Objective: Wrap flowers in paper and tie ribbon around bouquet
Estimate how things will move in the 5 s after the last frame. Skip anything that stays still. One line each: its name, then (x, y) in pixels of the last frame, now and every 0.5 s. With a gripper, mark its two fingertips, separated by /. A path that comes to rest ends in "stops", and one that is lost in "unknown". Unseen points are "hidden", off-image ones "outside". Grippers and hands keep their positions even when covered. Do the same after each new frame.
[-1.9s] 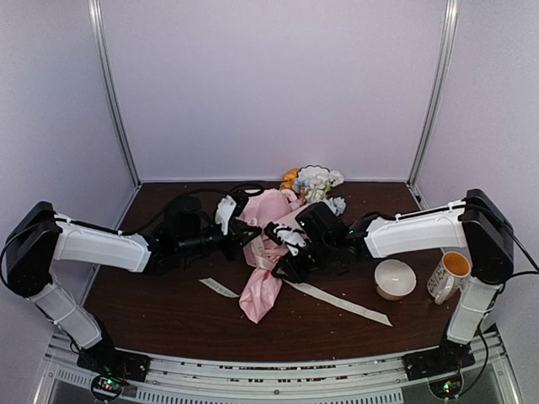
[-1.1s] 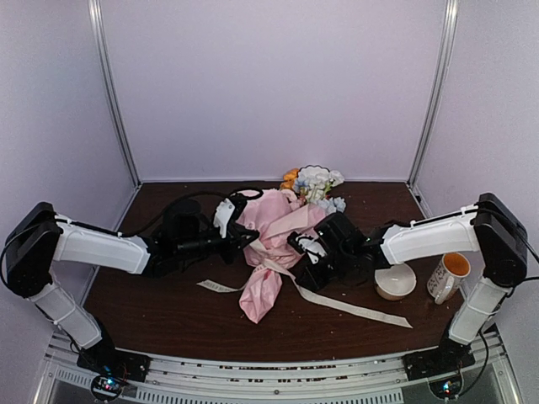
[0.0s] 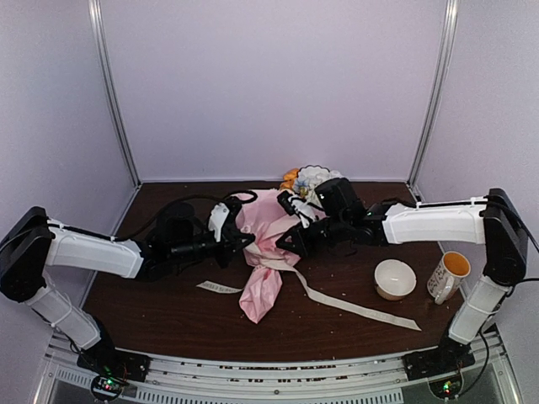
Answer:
robot's left gripper: (253, 237)/(253, 238) (252, 239)/(252, 239) (252, 240)/(252, 240) (251, 241)/(252, 241) (253, 247)/(253, 247) (253, 248)/(253, 248) (220, 245)/(243, 258) (247, 226)/(262, 247) (258, 246)/(264, 270) (260, 249)/(265, 268) (258, 246)/(264, 269)
robot's right gripper: (276, 245)/(278, 244) (266, 258)/(271, 254) (269, 266)/(274, 262) (276, 258)/(276, 258) (271, 252)/(271, 252) (279, 259)/(280, 258) (275, 252)/(280, 247) (278, 256)/(285, 250) (282, 258)/(282, 258) (279, 263)/(279, 263) (278, 257)/(278, 257)

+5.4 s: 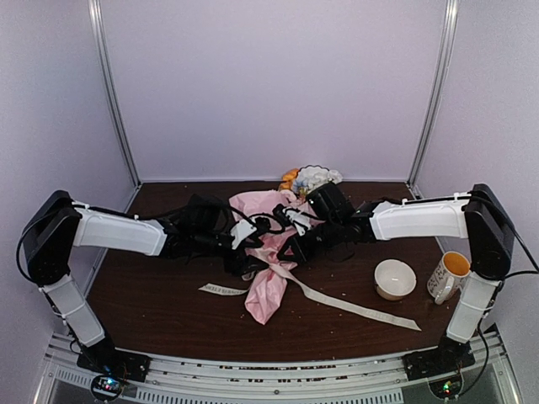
robot's left gripper: (262, 246)/(267, 267) (269, 251)/(270, 257) (266, 256)/(266, 256) (264, 253)/(264, 253) (266, 256)/(266, 257) (264, 253)/(265, 253) (263, 252)/(265, 257) (265, 249)/(269, 256) (266, 249)/(271, 259) (269, 254)/(269, 254) (266, 256)/(266, 256)
robot's right gripper: (278, 257)/(278, 257) (278, 259)/(278, 259) (276, 261)/(280, 259) (278, 252)/(280, 251) (271, 258)/(276, 256) (265, 259)/(269, 258) (267, 255)/(270, 255) (272, 255)/(275, 254) (272, 253)/(272, 253) (271, 258)/(271, 258) (280, 247)/(282, 246)

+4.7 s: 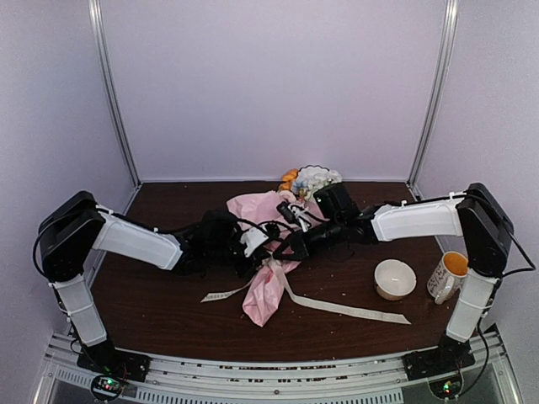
robot's left gripper: (269, 254)/(269, 255) (266, 254)/(266, 254) (266, 254)/(266, 254) (266, 254)/(266, 254) (255, 247)/(263, 262) (249, 262)/(256, 278) (248, 271)/(248, 271) (242, 272)/(242, 272) (229, 278)/(229, 278) stops
robot's right gripper: (274, 255)/(277, 255) (278, 249)/(279, 249) (271, 261)/(276, 260) (271, 259)/(271, 259) (278, 250)/(278, 250) (278, 253)/(278, 253) (283, 253)/(283, 253) (289, 248)/(289, 248) (312, 263)/(312, 263) (329, 268)/(329, 268) (330, 264)/(330, 264)

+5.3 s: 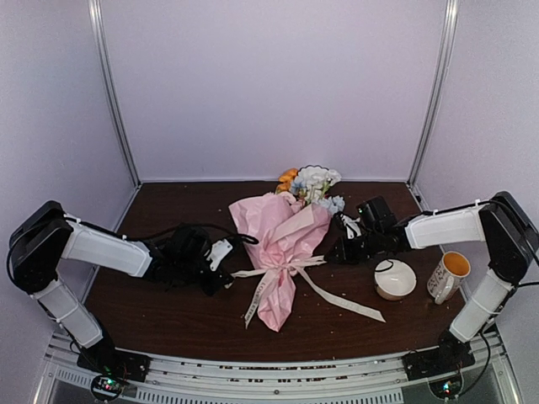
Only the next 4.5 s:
robot's left gripper: (231, 279)/(232, 279) (232, 282)/(232, 282) (232, 283)/(232, 283) (233, 283)/(233, 283) (232, 282)/(232, 283) (235, 280)/(235, 280) (235, 279)/(236, 279) (230, 279)/(239, 292) (195, 231)/(218, 246) (109, 218)/(140, 216)
robot's right gripper: (325, 258)/(329, 258) (316, 262)/(325, 266) (309, 266)/(317, 272) (308, 265)/(308, 266) (323, 260)/(323, 260) (337, 262)/(337, 262) (339, 257)/(339, 257) (332, 259)/(351, 258) (378, 202)/(403, 210) (416, 201)/(441, 214)

